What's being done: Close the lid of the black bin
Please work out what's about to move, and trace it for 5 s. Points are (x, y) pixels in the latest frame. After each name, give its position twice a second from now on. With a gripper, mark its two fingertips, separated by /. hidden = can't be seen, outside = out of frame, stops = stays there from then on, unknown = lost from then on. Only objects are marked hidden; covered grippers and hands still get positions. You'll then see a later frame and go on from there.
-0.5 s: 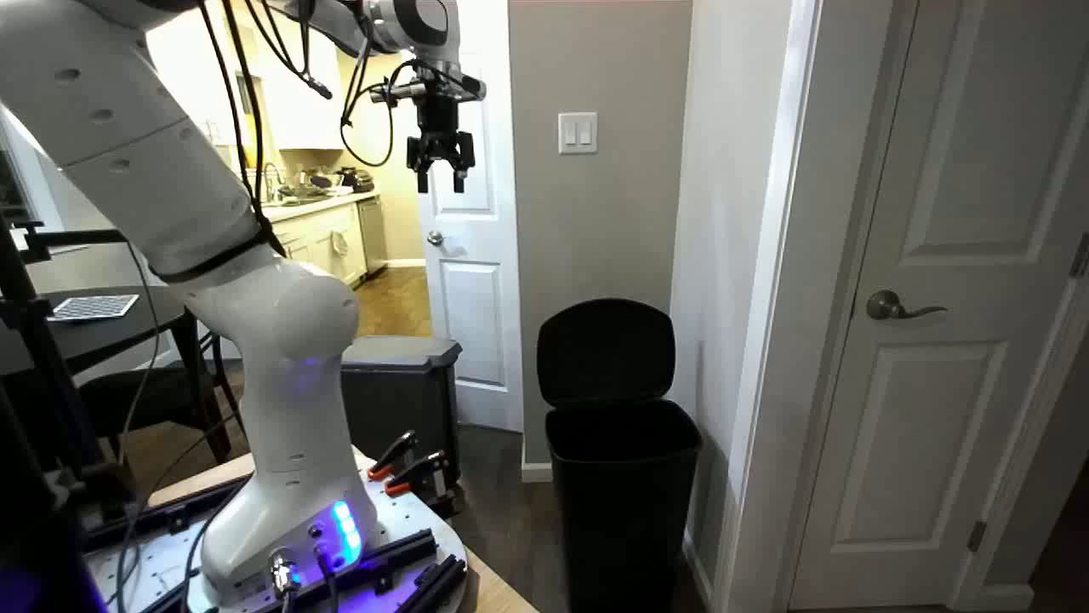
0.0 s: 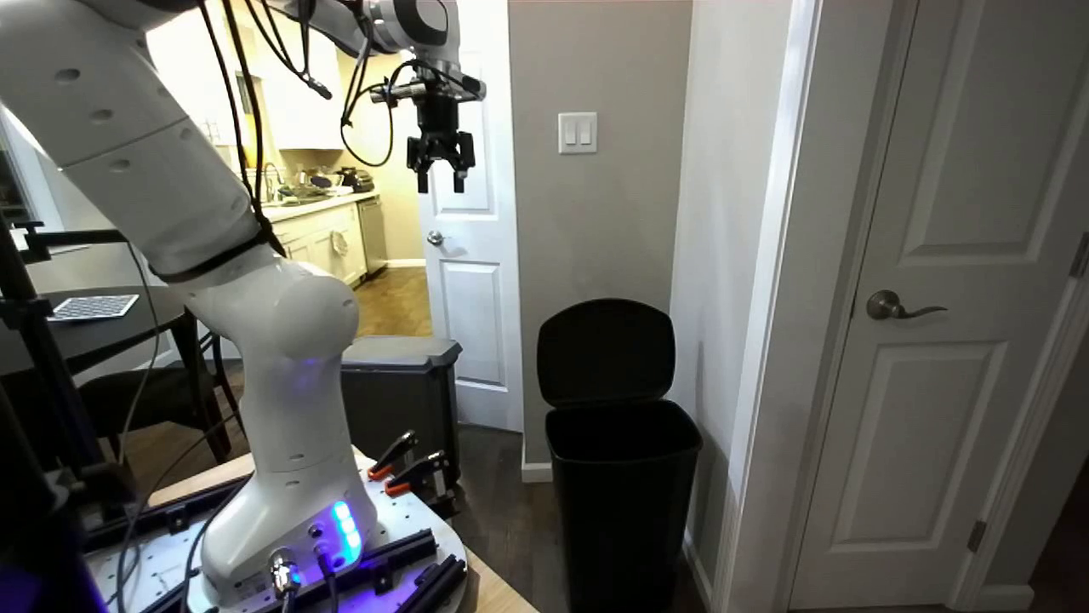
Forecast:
gripper: (422, 192)/(459, 192) (451, 215)/(487, 216) (480, 237)/(514, 240) (527, 234)/(557, 238) (553, 235)/(579, 238) (553, 235)/(580, 238) (559, 243)/(586, 247) (568, 257)/(594, 261) (569, 265)/(592, 270) (570, 273)/(591, 279) (571, 281)/(590, 288)

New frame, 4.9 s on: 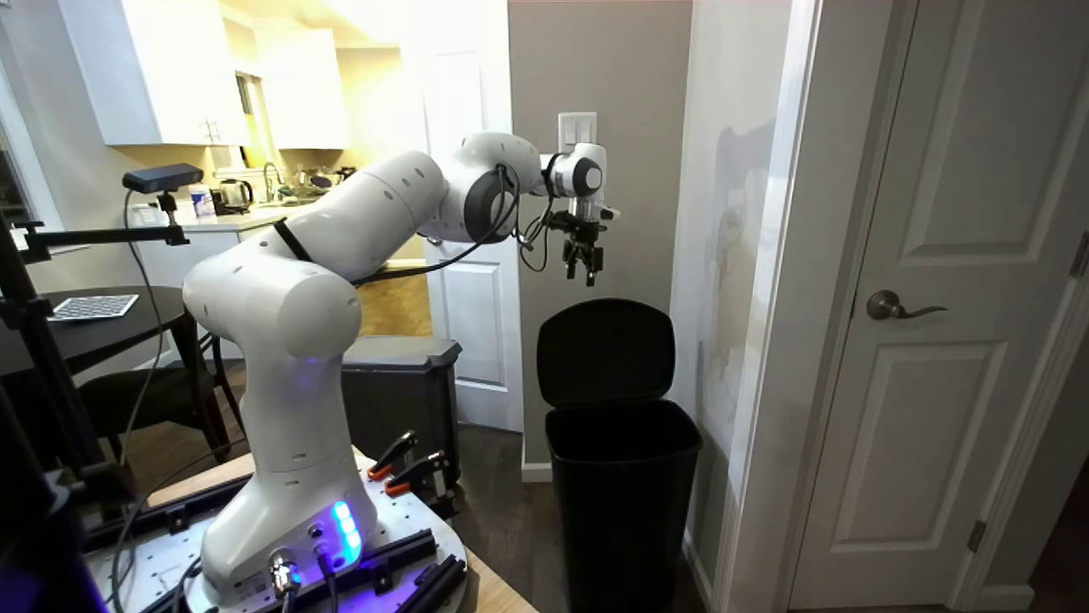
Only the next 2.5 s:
gripper: (570, 279)/(590, 286) (574, 287)/(589, 294) (579, 295)/(588, 302) (583, 303)/(588, 310) (588, 311)/(594, 317) (592, 317)/(597, 322)

